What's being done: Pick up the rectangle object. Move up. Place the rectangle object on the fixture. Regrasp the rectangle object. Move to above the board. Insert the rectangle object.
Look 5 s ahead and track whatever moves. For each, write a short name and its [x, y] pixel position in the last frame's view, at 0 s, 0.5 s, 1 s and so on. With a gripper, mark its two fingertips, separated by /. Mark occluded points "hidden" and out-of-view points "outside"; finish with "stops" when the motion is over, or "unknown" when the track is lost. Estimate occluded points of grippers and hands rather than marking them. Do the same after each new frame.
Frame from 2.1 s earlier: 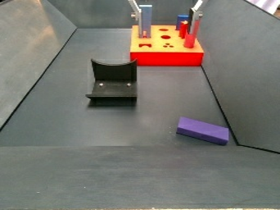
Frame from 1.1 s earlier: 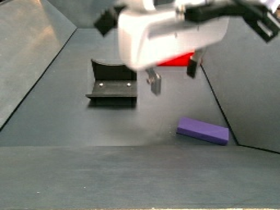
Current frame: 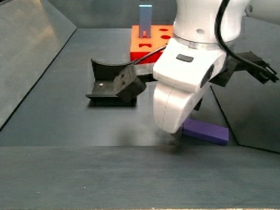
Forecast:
purple rectangular block: [203, 131] [203, 131] [206, 128] [206, 128] [205, 125] [208, 117] [214, 103] [220, 89] [230, 70] [206, 51] [174, 44]
gripper: [177, 133]/[193, 110] [184, 134]/[198, 111] [187, 131]/[196, 117] [188, 129]/[194, 118] [188, 128]/[194, 117] [190, 118]/[196, 108] [193, 106]/[200, 95] [197, 91]/[204, 80] [204, 69]/[212, 59] [183, 49]/[194, 43] [153, 41]/[168, 38]

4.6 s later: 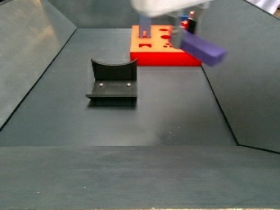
purple rectangular block: [199, 47] [167, 44] [140, 38] [122, 31] [111, 28] [113, 30] [115, 62] [114, 75] stops
gripper: [176, 47]/[189, 41] [148, 40]/[164, 37] [130, 37]/[146, 37] [112, 23]/[129, 24] [103, 20]/[120, 21] [104, 22]/[121, 23] [106, 50]/[121, 49] [105, 67]/[119, 67] [100, 67]/[125, 67] [93, 52]/[126, 52] [89, 28]/[125, 27]

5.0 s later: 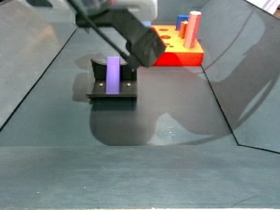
purple rectangular block: [113, 76] [113, 76] [113, 76] [113, 76] [113, 76] [113, 76] [113, 76] [113, 76] [113, 76] [114, 76] [110, 67]
gripper: [89, 28]/[125, 27] [92, 6]/[128, 4] [91, 8]/[127, 4] [92, 10]/[128, 5] [91, 9]/[129, 5] [91, 7]/[130, 5] [90, 6]/[130, 3] [95, 30]/[132, 27] [99, 54]/[132, 51] [100, 70]/[131, 68] [104, 68]/[118, 67]

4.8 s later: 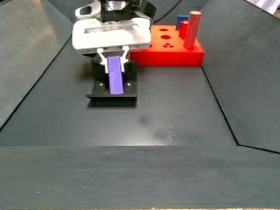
purple rectangular block: [115, 75] [102, 53] [88, 25] [75, 4] hidden hidden hidden hidden hidden [150, 1] [148, 4]
gripper: [109, 74]/[123, 73] [96, 53]/[112, 52] [81, 24]/[100, 23] outside outside outside outside outside outside outside outside/[152, 1]

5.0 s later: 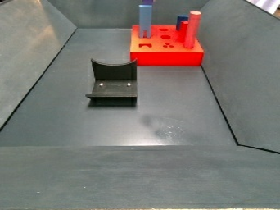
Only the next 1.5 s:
gripper: outside/[152, 1] [142, 12]/[152, 12] [137, 13]/[147, 14] [140, 16]/[150, 16]

